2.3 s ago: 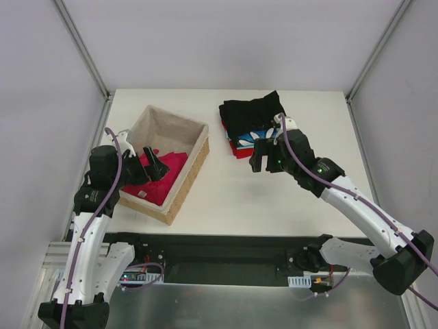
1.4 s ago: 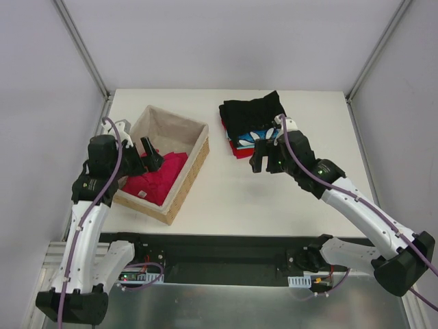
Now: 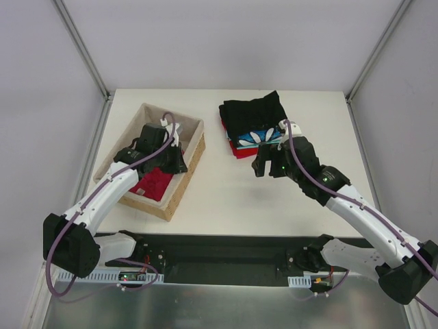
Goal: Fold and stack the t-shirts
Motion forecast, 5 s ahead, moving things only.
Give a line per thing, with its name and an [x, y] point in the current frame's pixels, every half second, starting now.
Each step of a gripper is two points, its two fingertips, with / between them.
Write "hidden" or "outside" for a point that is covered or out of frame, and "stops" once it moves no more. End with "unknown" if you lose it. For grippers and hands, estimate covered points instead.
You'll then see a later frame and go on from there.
wicker basket with cloth liner: [151, 161] [128, 149] [120, 129] [113, 115] [106, 111] stops
crimson pink t-shirt: [152, 174] [135, 159] [129, 137] [118, 121] [109, 117] stops
robot's left gripper: [184, 169]/[185, 169] [155, 147]/[156, 147] [156, 121]/[157, 121] [143, 108]/[143, 108] [137, 102]/[138, 102] [115, 106]/[134, 100] [119, 69]/[141, 63] [119, 149]/[144, 140] [115, 162]/[138, 151] [110, 146]/[131, 135] [109, 143]/[131, 134]
robot's right gripper: [253, 164]/[276, 161] [251, 164]/[273, 161] [245, 165]/[267, 162] [241, 163]/[263, 160] [242, 163]/[264, 159] [242, 163]/[264, 159] [241, 164]/[263, 160] [241, 171]/[262, 166] [241, 171]/[263, 165] [241, 173]/[263, 167] [241, 175]/[263, 169]

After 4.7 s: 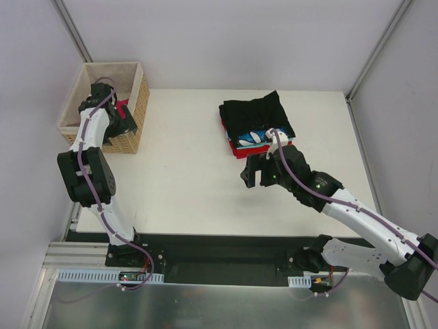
stack of folded t-shirts (black, blue, red): [256, 124] [256, 124] [256, 124] [256, 124] [259, 123] [282, 118] [304, 115] [317, 113] [324, 113] stops
robot's left gripper: [110, 143]/[132, 133] [112, 145]/[133, 134] [134, 139]/[156, 130] [145, 151]/[168, 143] [147, 150]/[169, 142] [146, 149]/[168, 141] [145, 147]/[168, 139] [143, 144]/[166, 137] stops
robot's right gripper: [242, 174]/[264, 169] [240, 175]/[262, 170] [211, 143]/[232, 138] [195, 146]/[212, 143] [206, 140]/[223, 140] [229, 127]/[246, 130] [256, 118]/[272, 124] [266, 110]/[281, 118] [260, 114]/[277, 120] [258, 114]/[276, 120] [266, 113]/[282, 120]

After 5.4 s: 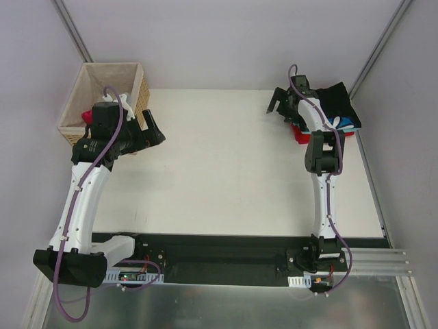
stack of folded t-shirts (black, blue, red): [324, 113] [332, 113] [335, 112] [335, 112] [335, 112] [335, 112] [335, 112] [336, 111] [338, 107] stops
robot's left gripper: [141, 144]/[165, 136] [141, 140]/[164, 133] [141, 139]/[164, 133] [138, 145]/[162, 139] [143, 156]/[166, 150] [144, 157]/[166, 151] [145, 157]/[167, 150] [144, 155]/[167, 149] [143, 153]/[166, 146] [140, 150]/[163, 144] [93, 103]/[117, 89]
robot's right gripper: [269, 113]/[286, 120] [282, 110]/[298, 120] [281, 112]/[297, 122] [272, 108]/[294, 112] [297, 139]/[319, 144] [295, 154]/[314, 162] [295, 139]/[314, 148] [298, 131]/[315, 140] [299, 124]/[316, 134] [292, 123]/[310, 131] [250, 116]/[271, 115]

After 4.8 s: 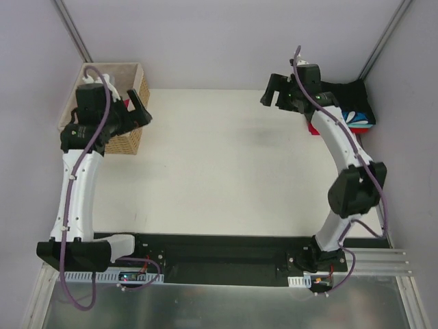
crimson pink t-shirt: [108, 114] [108, 114] [108, 116] [108, 120] [108, 123] [108, 122] [107, 119] [107, 110] [150, 86] [212, 122] [240, 172]
robot's left gripper: [126, 125]/[150, 115] [94, 105]/[117, 92] [98, 127]/[118, 116] [99, 147]/[118, 137] [109, 148]/[110, 148] [108, 132]/[109, 132] [105, 116]/[105, 115] [106, 95]/[106, 94] [161, 60]/[162, 60] [236, 135]/[236, 135] [242, 173]/[243, 173]
robot's right gripper: [263, 101]/[284, 105] [237, 165]/[258, 160] [243, 173]/[264, 166] [243, 176]/[264, 169] [244, 176]/[265, 169] [242, 177]/[263, 170] [241, 180]/[261, 172] [239, 182]/[260, 173] [239, 182]/[260, 174] [249, 178]/[271, 171] [254, 178]/[277, 172]

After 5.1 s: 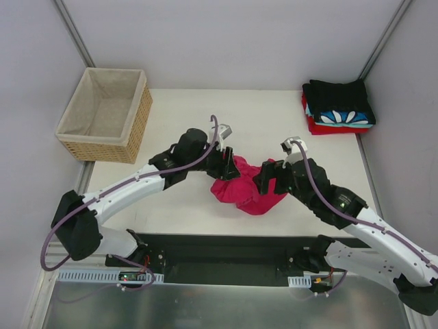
crimson pink t-shirt: [248, 186] [238, 197] [238, 197] [238, 197] [238, 197] [237, 195] [235, 189] [216, 98] [232, 172] [237, 182] [253, 191]
robot's left gripper: [233, 170]/[241, 174] [188, 157]/[210, 163] [165, 163]/[190, 164] [152, 172]/[177, 171] [148, 171]/[174, 169] [148, 171]/[173, 169] [149, 171]/[175, 169] [155, 172]/[180, 171] [164, 171]/[189, 171] [170, 171]/[194, 171] [171, 169]/[196, 169]
robot's right gripper: [254, 178]/[277, 172] [241, 183]/[263, 176] [197, 190]/[216, 178] [193, 174]/[211, 165] [194, 174]/[207, 167] [203, 179]/[210, 176] [198, 153]/[198, 153] [261, 48]/[261, 48] [283, 121]/[283, 121] [298, 157]/[298, 157] [333, 173]/[333, 173]

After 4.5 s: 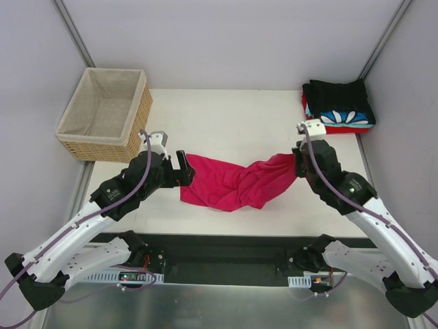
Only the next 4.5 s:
crimson pink t-shirt: [237, 182] [254, 192] [266, 198] [266, 198] [266, 198] [266, 198] [266, 198] [265, 198] [212, 163] [197, 162]
robot's left gripper: [170, 170]/[195, 170] [171, 169]/[196, 169] [177, 172]/[201, 173] [187, 165]/[205, 162] [204, 146]/[216, 143] [197, 165]/[207, 162] [203, 159]/[207, 158] [202, 158]/[203, 158] [161, 112]/[161, 112] [170, 127]/[170, 127]
robot's right gripper: [300, 157]/[300, 157] [331, 174]/[331, 174] [303, 175]/[332, 178] [301, 172]/[329, 174] [301, 174]/[329, 176] [299, 173]/[327, 175] [300, 174]/[328, 176] [303, 175]/[331, 177] [298, 174]/[325, 176] [285, 173]/[311, 173]

